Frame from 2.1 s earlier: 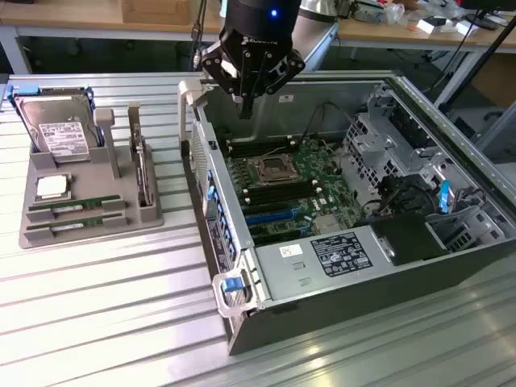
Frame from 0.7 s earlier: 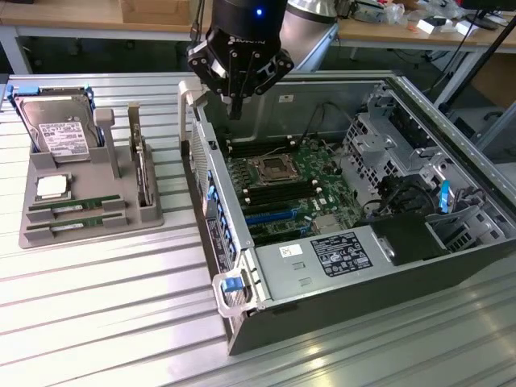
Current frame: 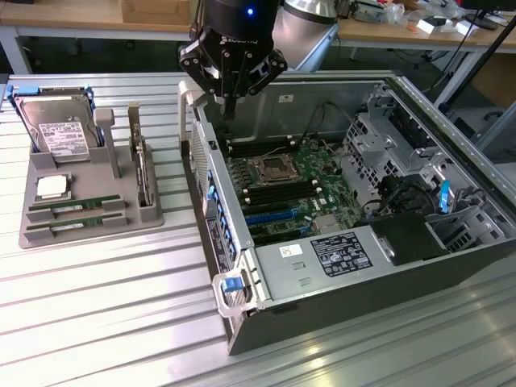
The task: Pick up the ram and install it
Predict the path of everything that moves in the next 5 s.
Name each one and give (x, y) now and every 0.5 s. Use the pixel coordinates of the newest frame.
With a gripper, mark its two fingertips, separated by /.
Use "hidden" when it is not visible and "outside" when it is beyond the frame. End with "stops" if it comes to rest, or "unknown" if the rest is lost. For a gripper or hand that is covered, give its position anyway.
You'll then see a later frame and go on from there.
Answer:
gripper: (229, 116)/(229, 117) (226, 117)/(225, 117) (222, 117)/(222, 117) (217, 117)/(216, 117) (211, 118)/(210, 118) (206, 118)/(205, 118) (199, 118)/(199, 118) (194, 119)/(194, 119) (189, 119)/(188, 119) (184, 119)/(184, 119) (179, 120)/(179, 120)

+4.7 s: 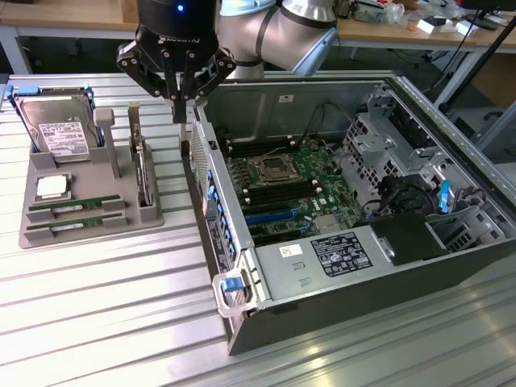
gripper: (182, 120)/(181, 120) (178, 120)/(177, 120) (174, 120)/(173, 120) (169, 120)/(169, 120) (150, 122)/(150, 122) (146, 122)/(146, 122) (143, 122)/(143, 122) (140, 122)/(139, 122) (133, 123)/(133, 123) (128, 123)/(128, 123) (125, 123)/(124, 123)

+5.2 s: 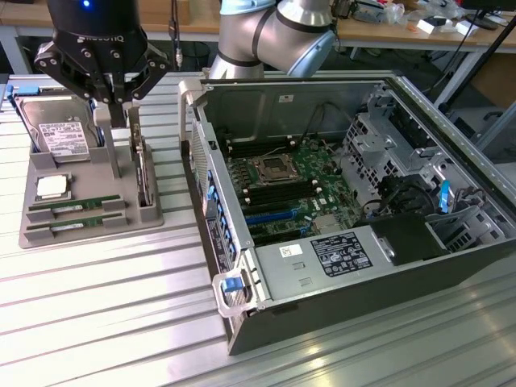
gripper: (123, 123)/(123, 123) (118, 124)/(118, 124) (113, 124)/(112, 124) (107, 124)/(106, 124) (102, 125)/(101, 125) (95, 125)/(95, 125) (91, 126)/(90, 126) (84, 126)/(84, 126) (80, 126)/(79, 126) stops

